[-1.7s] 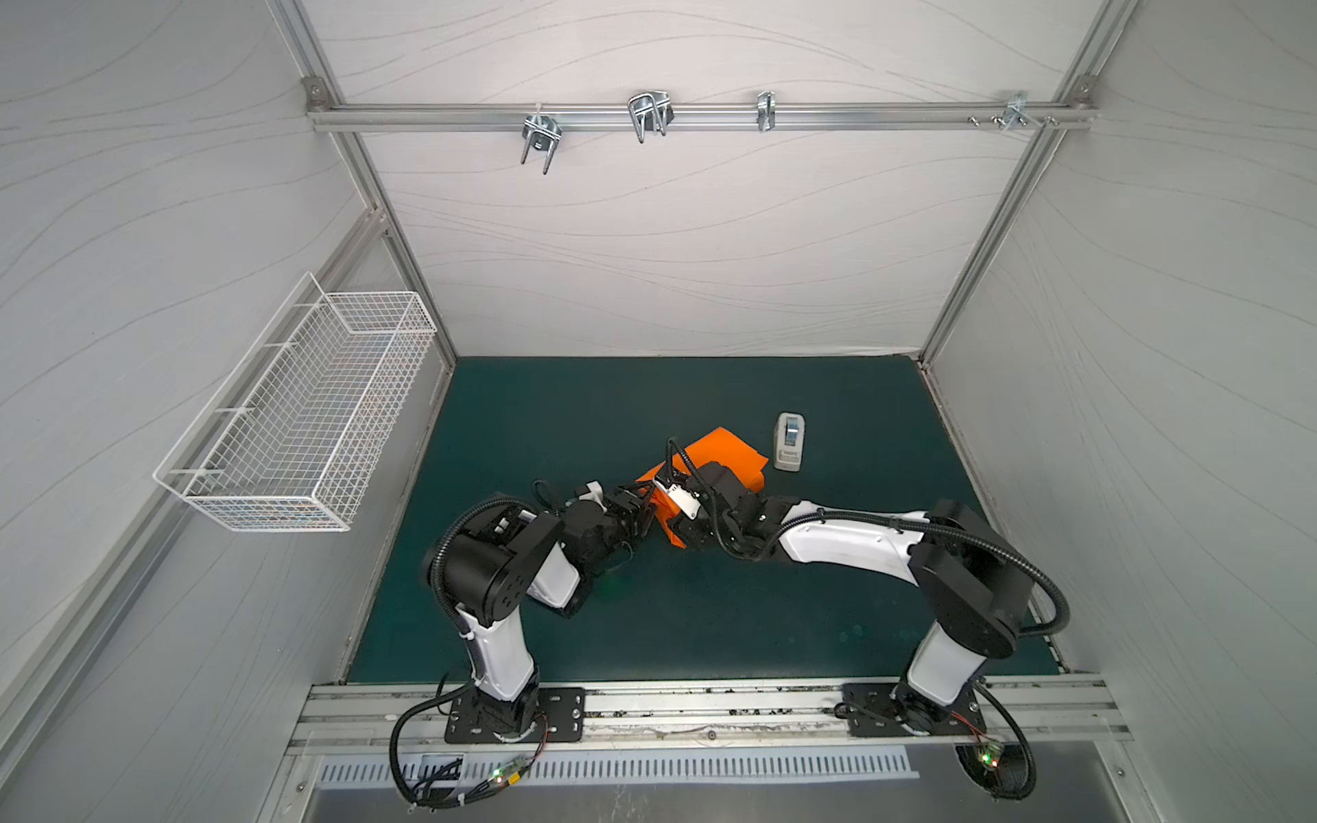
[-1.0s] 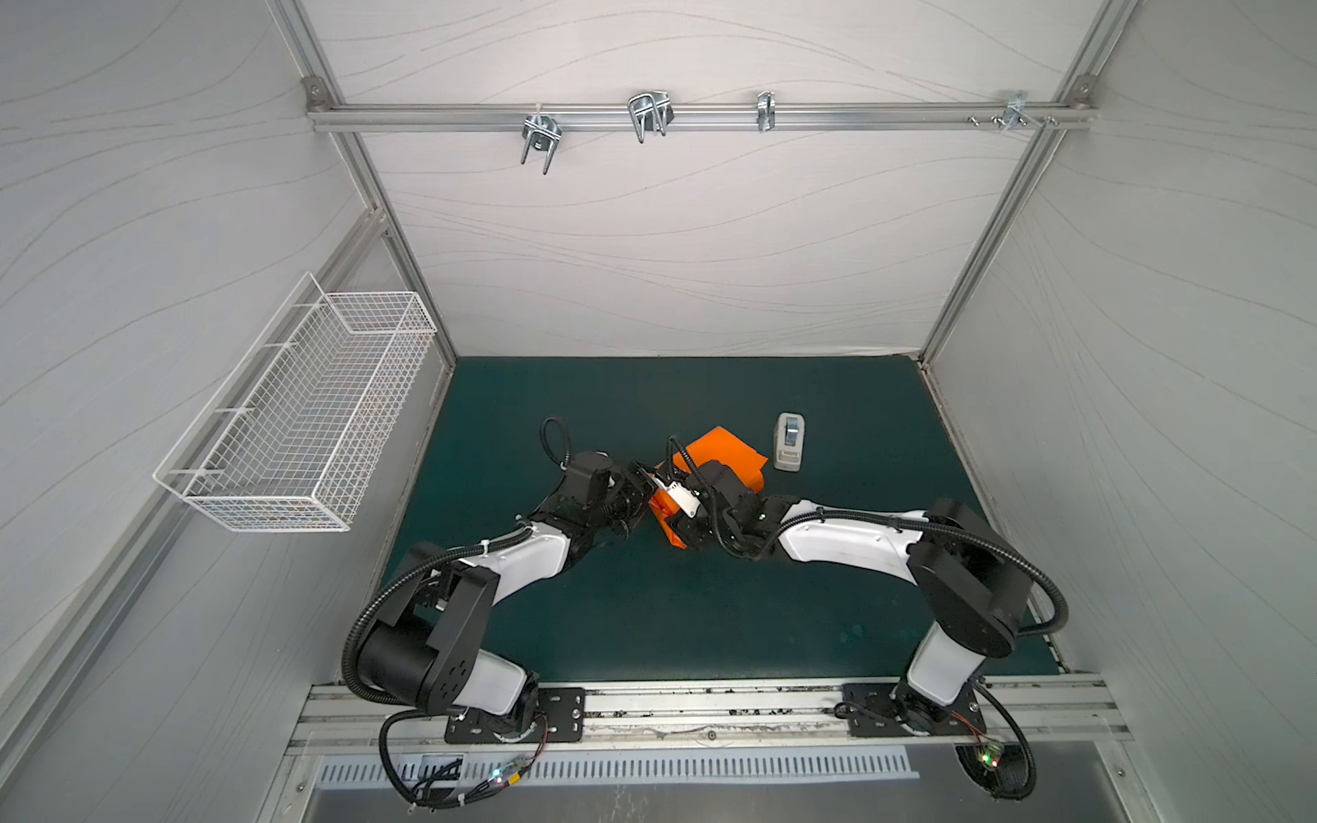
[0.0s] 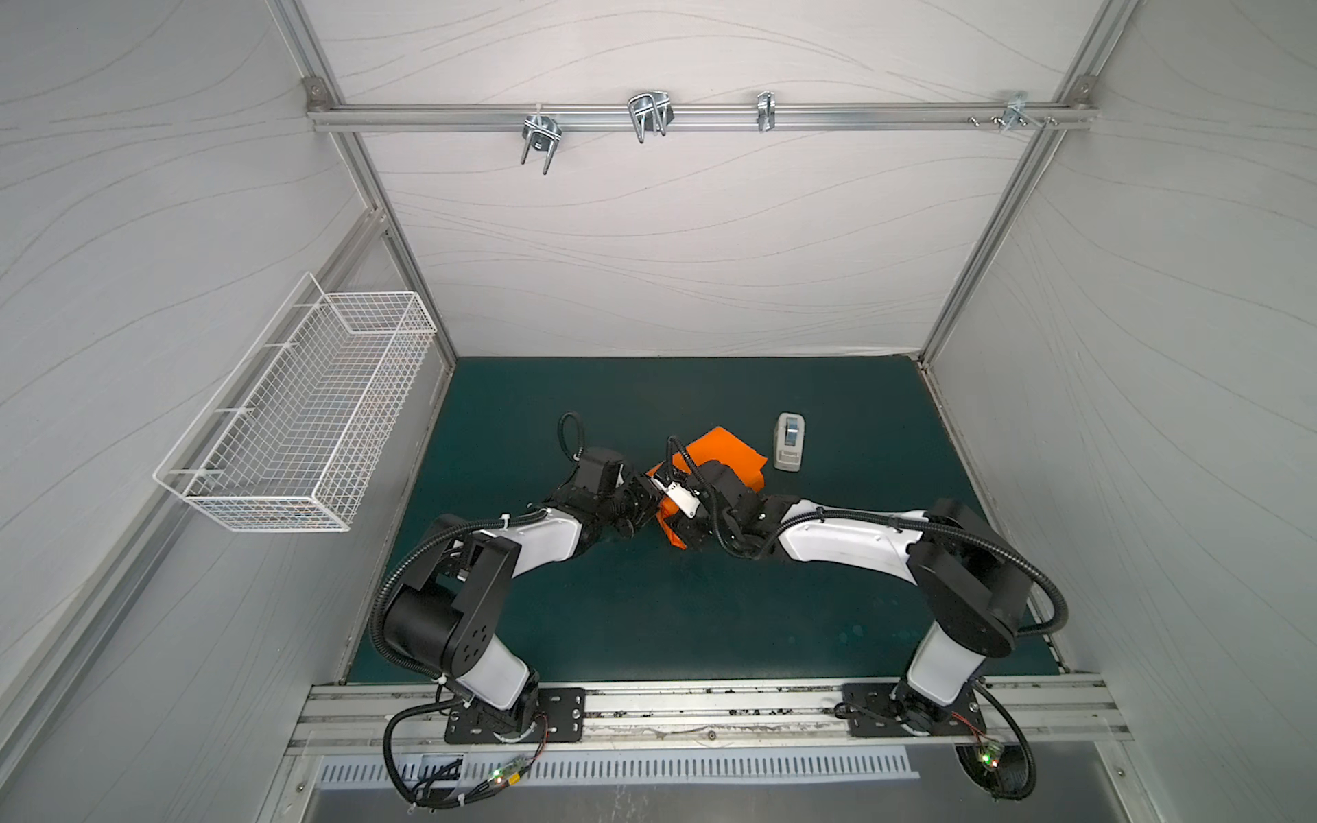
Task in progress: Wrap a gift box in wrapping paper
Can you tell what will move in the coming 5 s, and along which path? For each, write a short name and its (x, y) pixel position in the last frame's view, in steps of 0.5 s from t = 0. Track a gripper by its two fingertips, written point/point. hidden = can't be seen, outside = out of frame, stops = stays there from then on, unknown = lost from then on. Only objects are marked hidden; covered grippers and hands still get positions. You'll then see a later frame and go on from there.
right gripper: (667, 521)/(661, 496) (716, 497)/(714, 478) (765, 473)/(767, 461) (793, 451)/(798, 442) (790, 441)/(794, 431) (785, 442)/(789, 433) (783, 442)/(787, 435) (783, 442)/(786, 438) (784, 444)/(786, 440) (785, 451)/(787, 446) (785, 461)/(787, 457)

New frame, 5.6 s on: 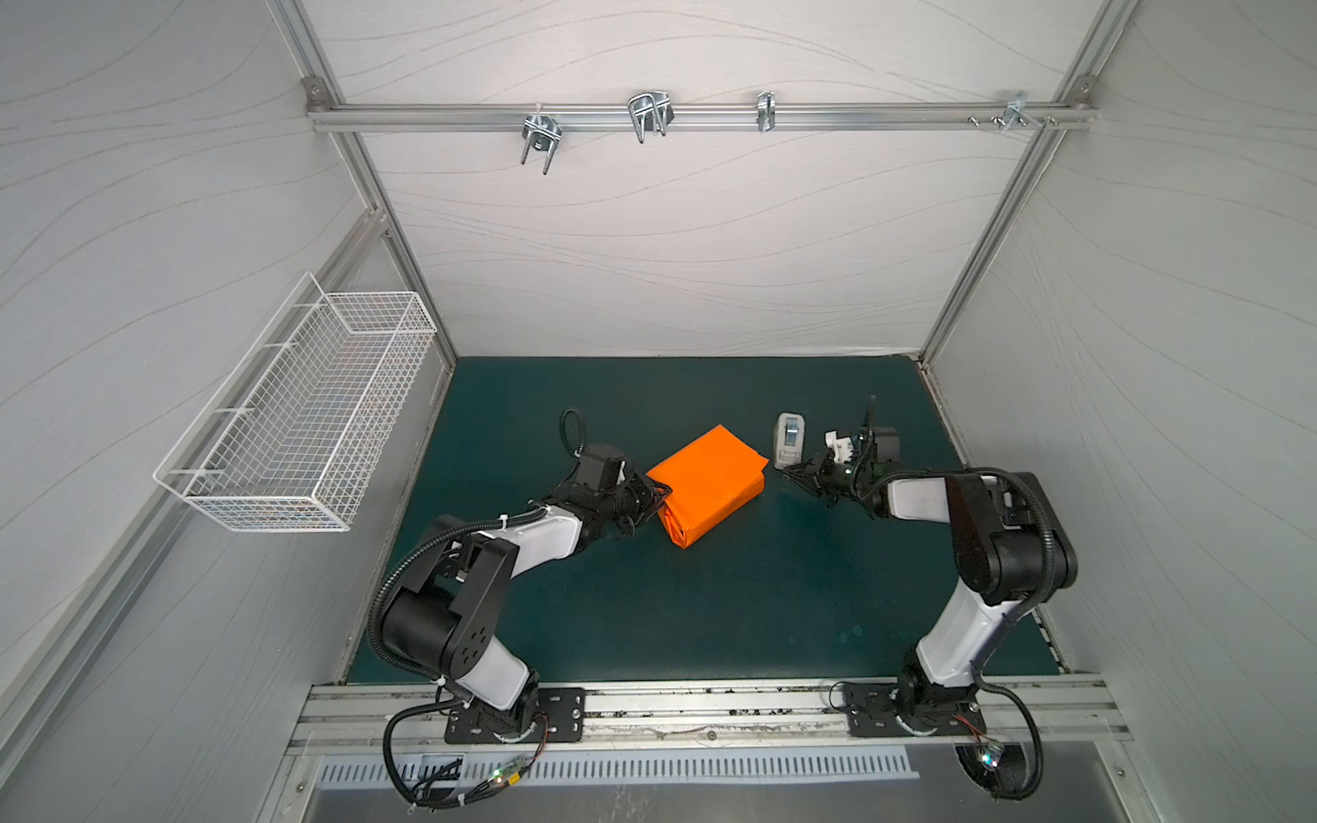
piece of clear tape: (786, 465) (787, 468) (789, 470) (791, 472) (793, 481) (778, 491) (730, 502) (701, 507) (707, 504) (728, 496) (769, 485)
right gripper: (782, 473)/(784, 469) (782, 479)/(784, 475) (784, 484)/(786, 480) (789, 487)/(791, 483) (793, 493)/(795, 488) (776, 504)/(778, 500) (726, 514)/(728, 509) (697, 517)/(699, 511) (703, 513)/(705, 507) (724, 504)/(726, 498) (765, 494)/(767, 487)

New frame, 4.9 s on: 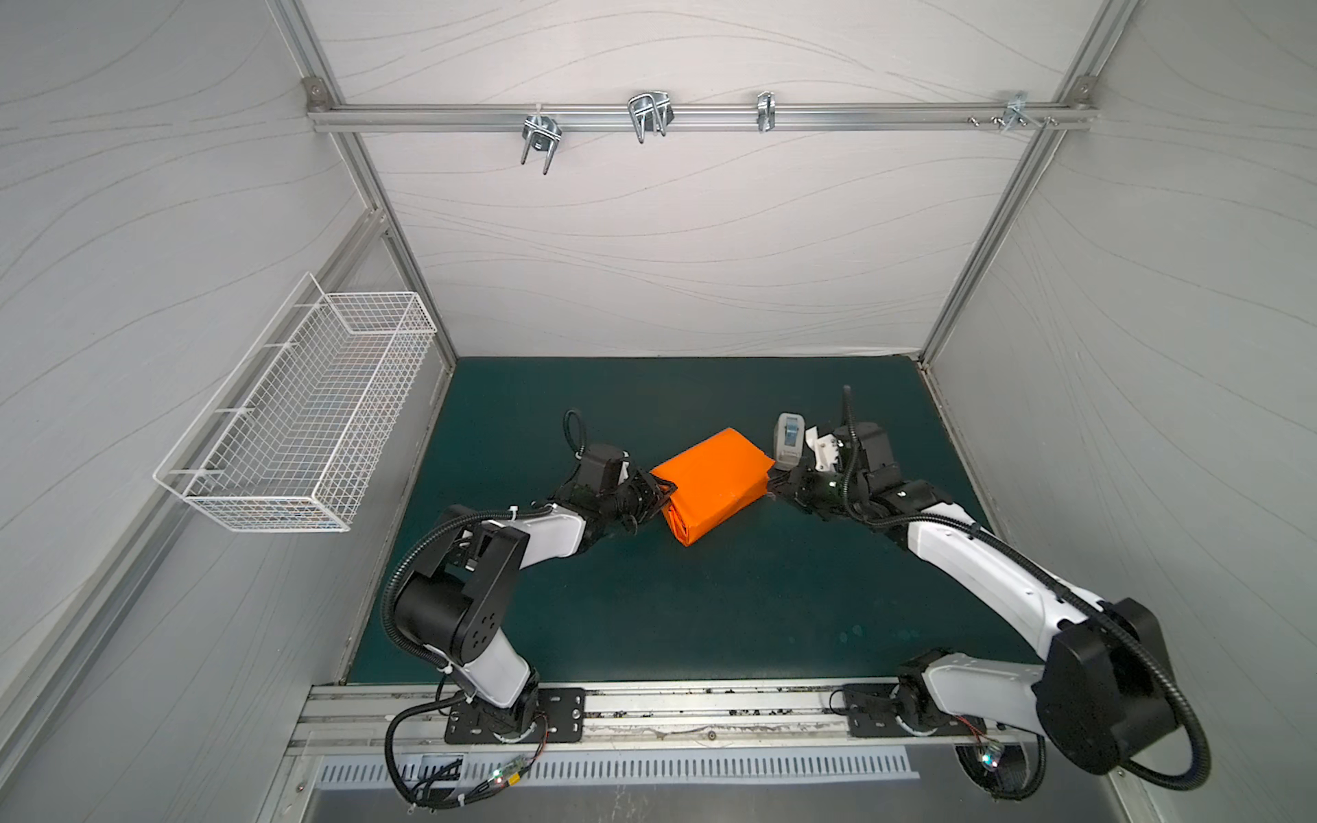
gift box in orange paper: (712, 484) (712, 484) (712, 484) (694, 473) stops
piece of clear tape: (772, 479) (761, 500) (753, 504) (731, 481) (733, 449) (716, 465) (700, 482) (684, 496) (673, 497) stops
right gripper: (768, 488)/(770, 481) (757, 510)/(759, 504) (749, 514)/(751, 508) (726, 486)/(728, 479) (728, 453)/(731, 446) (712, 468)/(714, 463) (695, 484)/(697, 479) (678, 496)/(680, 492) (667, 497)/(669, 493) (666, 504)/(668, 497) (664, 512)/(666, 494)

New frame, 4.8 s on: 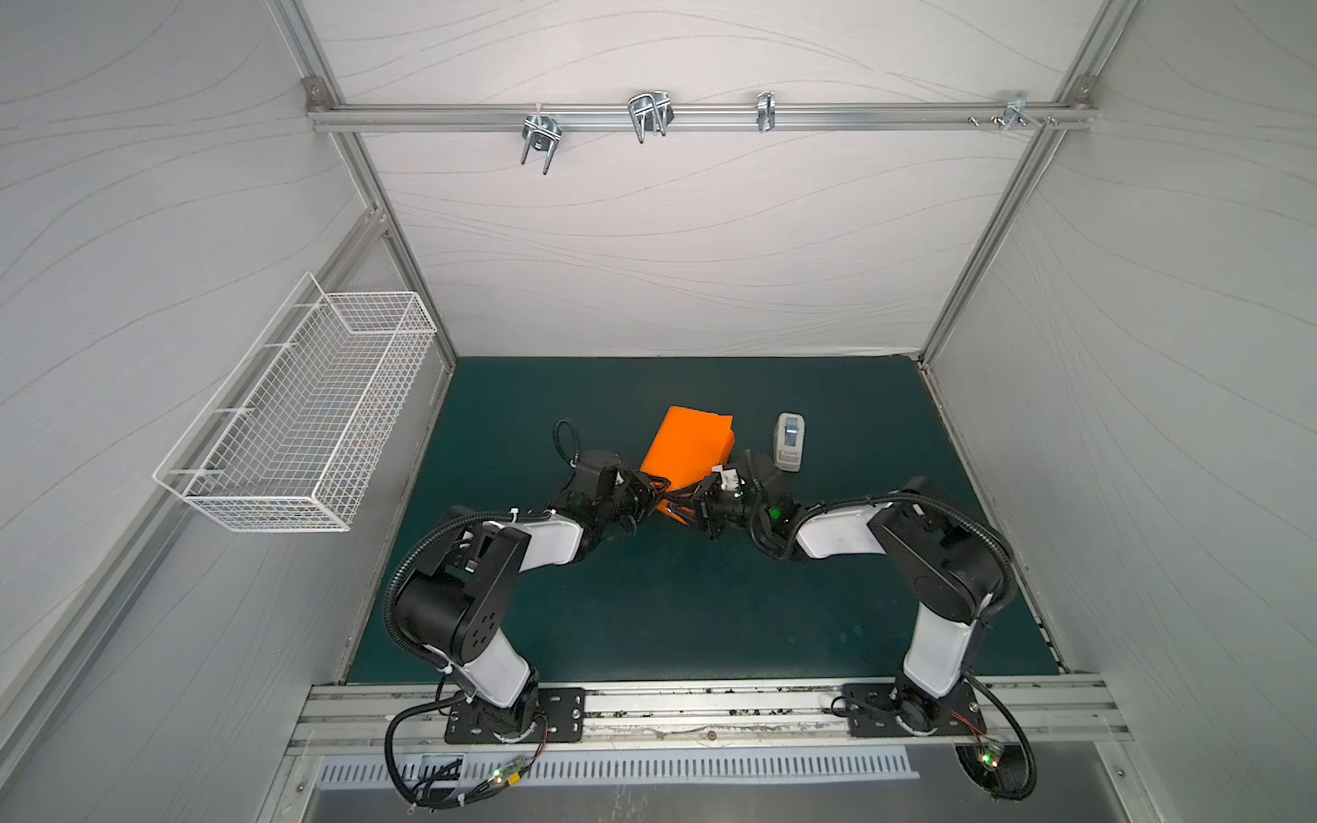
right gripper: (663, 510)/(665, 496) (666, 515)/(668, 492) (690, 510)/(685, 490) (699, 525)/(694, 508) (690, 533)/(708, 510) (668, 526)/(706, 494) (661, 516)/(702, 483) (672, 514)/(705, 483) stops

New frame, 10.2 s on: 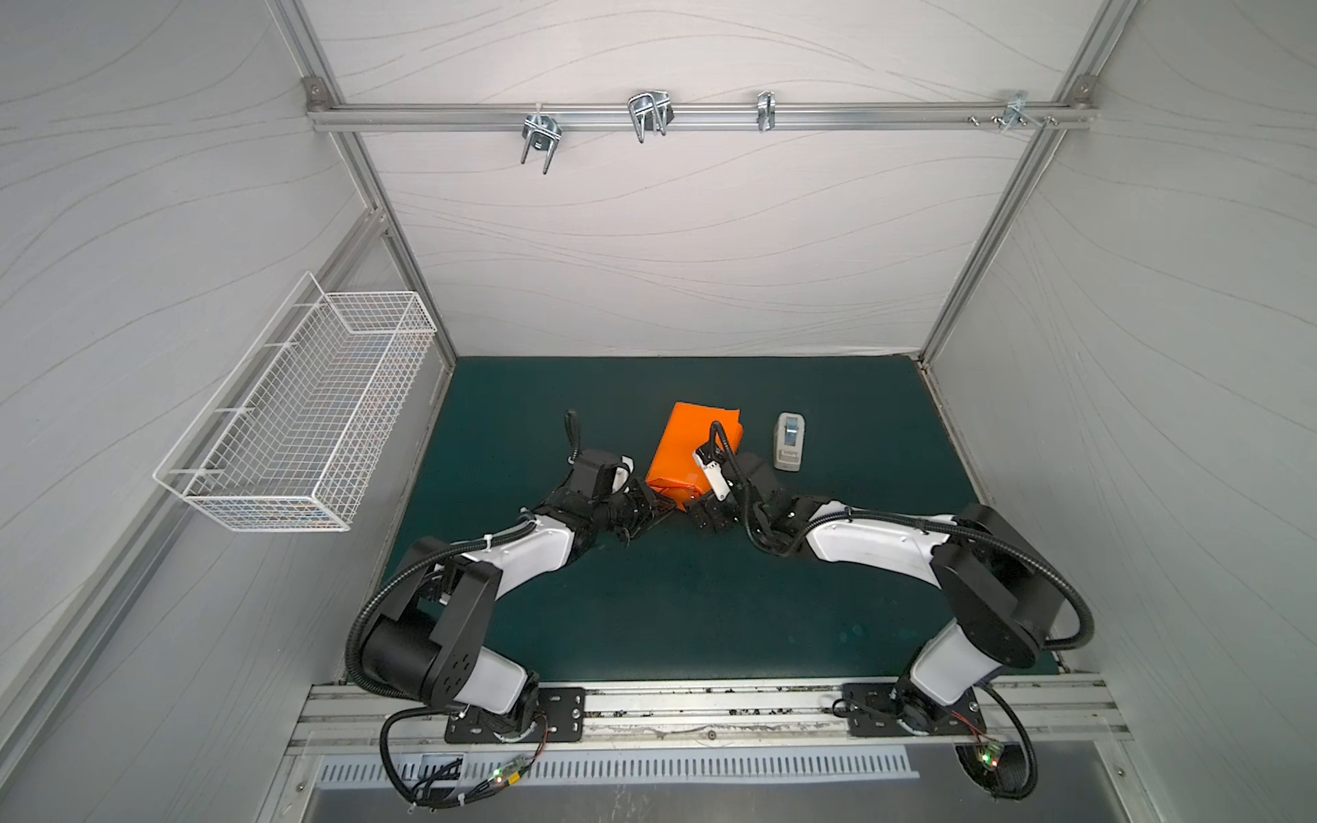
gift box in orange paper: (696, 457) (696, 457) (696, 457) (696, 456) (694, 456) (683, 457) (661, 457) (671, 457) (671, 457) (673, 459) (681, 472)
piece of clear tape: (685, 494) (685, 494) (685, 494) (686, 493) (685, 492) (665, 488) (623, 477) (628, 477) (628, 477) (628, 477) hidden
left gripper: (671, 502)/(658, 516) (658, 506)/(646, 521) (650, 503)/(639, 518) (649, 462)/(638, 477) (654, 410)/(642, 423) (624, 421)/(612, 436) (591, 440)/(578, 455) (629, 456)/(616, 470) (635, 463)/(620, 475) (636, 467)/(622, 479) (636, 485)/(623, 499)
right gripper: (685, 508)/(722, 477) (689, 500)/(722, 475) (701, 504)/(728, 478) (724, 474)/(738, 453) (734, 455)/(741, 438) (686, 487)/(708, 466) (648, 490)/(673, 469) (720, 429)/(728, 418) (697, 438)/(713, 425) (684, 445)/(703, 428) (686, 460)/(699, 436)

